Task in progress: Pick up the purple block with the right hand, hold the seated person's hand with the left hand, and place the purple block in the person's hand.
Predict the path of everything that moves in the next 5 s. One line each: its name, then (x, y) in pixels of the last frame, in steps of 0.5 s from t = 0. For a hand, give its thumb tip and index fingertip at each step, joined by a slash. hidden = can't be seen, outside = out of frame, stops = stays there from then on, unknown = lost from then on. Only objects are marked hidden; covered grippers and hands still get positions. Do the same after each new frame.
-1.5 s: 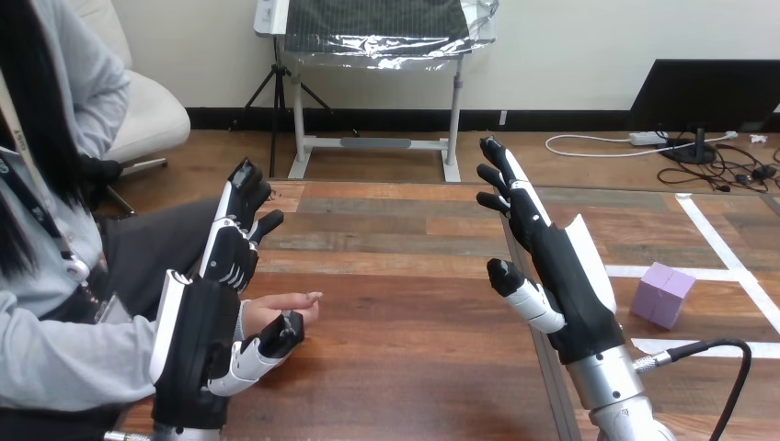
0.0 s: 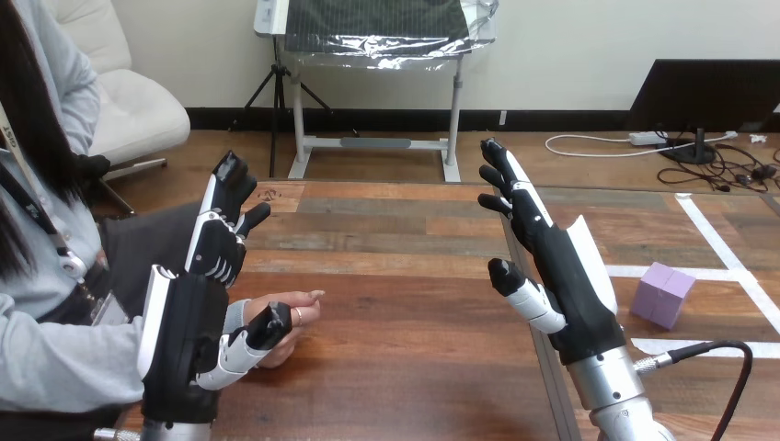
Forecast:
right robot hand: (494, 263)/(486, 141) (498, 256)/(493, 135) (502, 249)/(500, 129) (518, 219)/(526, 98) (537, 183)/(553, 62) (550, 161)/(580, 46) (561, 157)/(601, 61) (576, 156)/(623, 80) (581, 162)/(635, 93) (583, 177)/(641, 112) (584, 198)/(643, 137)

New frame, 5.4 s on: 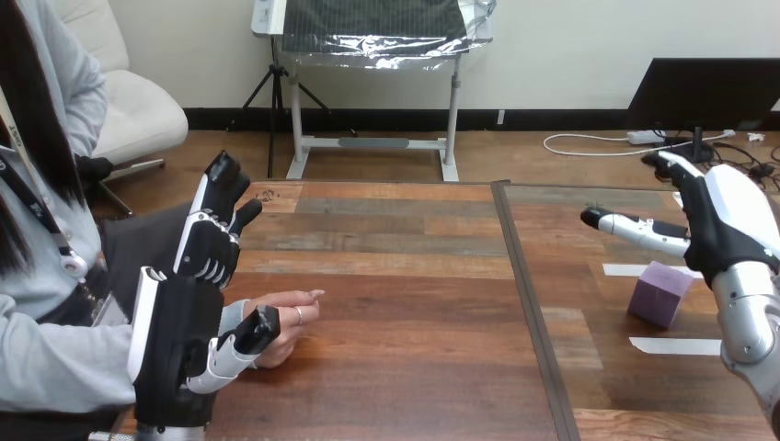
purple block: (661, 295) (661, 295) (661, 295) (661, 295) (661, 295) (661, 295) (661, 295) (657, 297) (655, 304) (654, 313) (657, 317)
left robot hand: (271, 309)/(224, 152) (269, 311)/(221, 146) (266, 315)/(218, 150) (262, 319)/(216, 157) (260, 320)/(214, 153) (258, 322)/(212, 151) (246, 330)/(208, 157) (243, 335)/(204, 158) (243, 339)/(204, 160) (244, 342)/(204, 161) (241, 345)/(199, 167)
right robot hand: (584, 213)/(643, 157) (587, 225)/(648, 174) (592, 235)/(652, 188) (594, 249)/(656, 205) (597, 270)/(659, 226) (600, 285)/(661, 242) (599, 295)/(659, 254) (594, 304)/(649, 261) (603, 317)/(652, 271) (614, 332)/(657, 283) (620, 337)/(663, 289)

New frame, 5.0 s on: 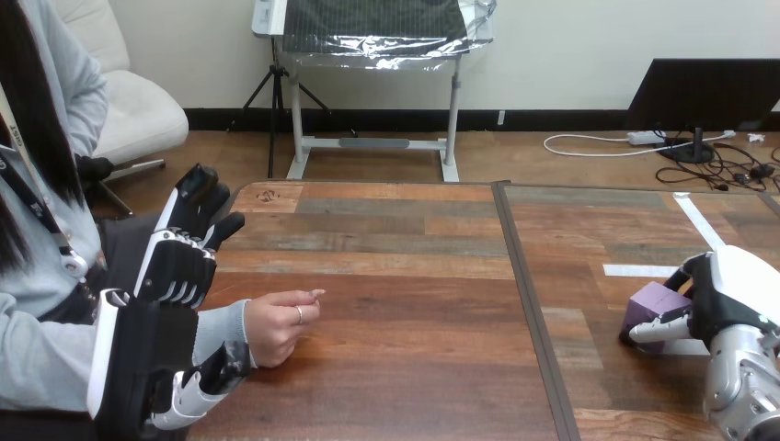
purple block: (657, 317) (659, 307) (656, 297) (645, 292) (634, 286) (624, 279) (618, 266) (607, 245) (600, 227) (597, 218) (598, 214)
left robot hand: (241, 345)/(199, 167) (236, 344)/(196, 166) (240, 342)/(201, 168) (253, 337)/(209, 171) (266, 333)/(217, 173) (292, 337)/(247, 200) (311, 350)/(262, 216) (296, 342)/(251, 207) (281, 331)/(239, 197) (270, 332)/(236, 201) (264, 348)/(244, 227)
right robot hand: (620, 337)/(663, 289) (623, 322)/(669, 280) (618, 309)/(667, 272) (606, 302)/(656, 266) (594, 294)/(645, 261) (585, 284)/(636, 256) (579, 267)/(631, 245) (570, 242)/(622, 225) (567, 213)/(614, 206) (567, 198)/(611, 196) (569, 195)/(611, 192)
person's hand: (324, 291)/(318, 307) (323, 292)/(317, 308) (323, 294)/(317, 309) (324, 295)/(317, 311) (324, 297)/(317, 313) (324, 297)/(317, 313) (324, 297)/(317, 313) (328, 301)/(319, 316) (337, 308)/(326, 322) (344, 315)/(331, 327) (345, 318)/(332, 330)

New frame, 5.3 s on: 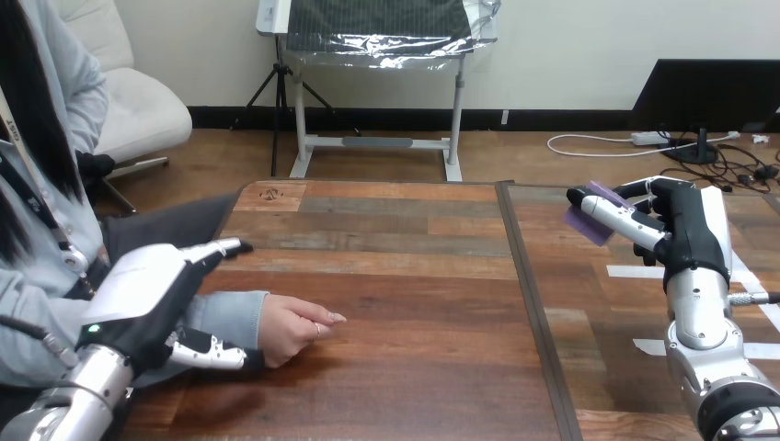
purple block: (598, 213) (596, 211) (595, 210) (597, 207) (596, 205) (596, 203) (588, 204) (571, 207) (539, 213) (511, 221) (495, 227)
left robot hand: (262, 361)/(251, 247) (264, 376)/(260, 277) (261, 372)/(250, 287) (263, 369)/(251, 289) (258, 364)/(245, 287) (244, 355)/(235, 294) (249, 352)/(238, 290) (254, 351)/(240, 287) (261, 350)/(246, 287) (270, 349)/(255, 283) (281, 348)/(265, 277)
right robot hand: (569, 194)/(612, 191) (568, 190)/(609, 188) (567, 190)/(609, 186) (570, 185)/(611, 184) (569, 183)/(609, 182) (568, 183)/(609, 182) (559, 184)/(601, 181) (542, 189)/(584, 182) (509, 199)/(552, 189) (480, 210)/(522, 195) (464, 216)/(505, 199)
person's hand: (345, 319)/(333, 331) (346, 320)/(333, 333) (342, 319)/(329, 331) (346, 320)/(331, 333) (350, 294)/(334, 301) (363, 313)/(347, 317) (364, 307)/(351, 317) (365, 300)/(356, 316) (366, 287)/(373, 318) (366, 270)/(398, 323) (372, 258)/(413, 320)

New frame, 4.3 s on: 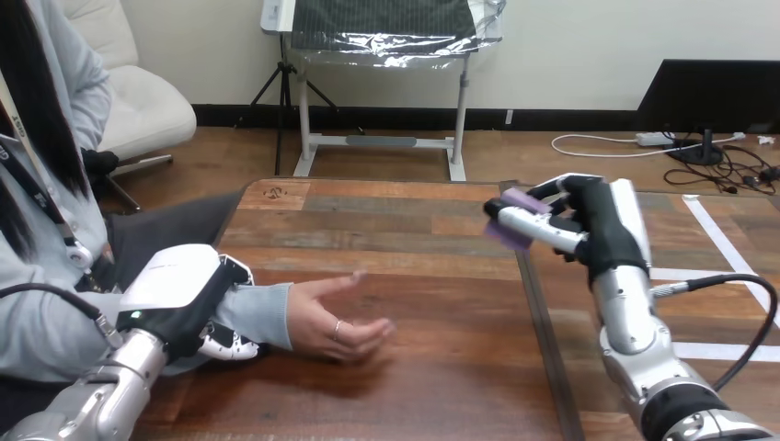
purple block: (517, 219) (502, 224) (486, 230) (469, 235) (442, 240) (427, 245) (419, 249) (417, 245) (416, 242) stops
left robot hand: (266, 350)/(251, 285) (277, 348)/(261, 279) (287, 347)/(271, 273) (299, 345)/(282, 267) (307, 341)/(291, 261) (317, 336)/(302, 257) (325, 330)/(311, 252) (328, 329)/(313, 251) (331, 328)/(316, 250) (334, 326)/(318, 250) (338, 324)/(321, 249)
right robot hand: (486, 207)/(529, 194) (470, 213)/(512, 198) (454, 219)/(495, 202) (436, 225)/(477, 205) (411, 234)/(447, 212) (394, 239)/(429, 216) (386, 245)/(423, 218) (384, 241)/(421, 216) (382, 238)/(419, 214) stops
person's hand: (364, 275)/(392, 324) (370, 263)/(407, 321) (375, 251)/(421, 318) (383, 238)/(436, 313) (391, 229)/(446, 306) (397, 217)/(459, 296) (402, 208)/(461, 275) (401, 206)/(454, 270) (400, 203)/(447, 265) (399, 201)/(441, 261) (399, 200)/(441, 258)

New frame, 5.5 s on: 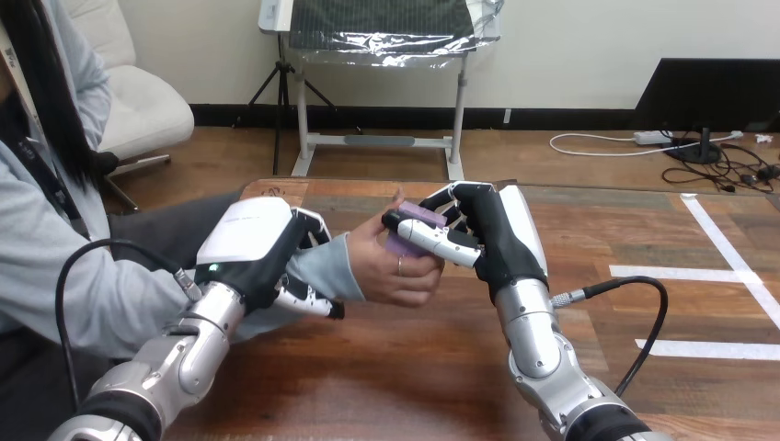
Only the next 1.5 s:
purple block: (416, 233) (416, 219) (416, 205) (416, 191)
left robot hand: (344, 312)/(329, 240) (342, 281)/(308, 196) (341, 250)/(288, 152) (340, 219)/(267, 108)
right robot hand: (384, 217)/(418, 206) (393, 209)/(432, 178) (403, 201)/(446, 150) (412, 192)/(459, 122)
person's hand: (401, 192)/(442, 251) (402, 177)/(441, 239) (403, 162)/(440, 227) (405, 147)/(439, 216)

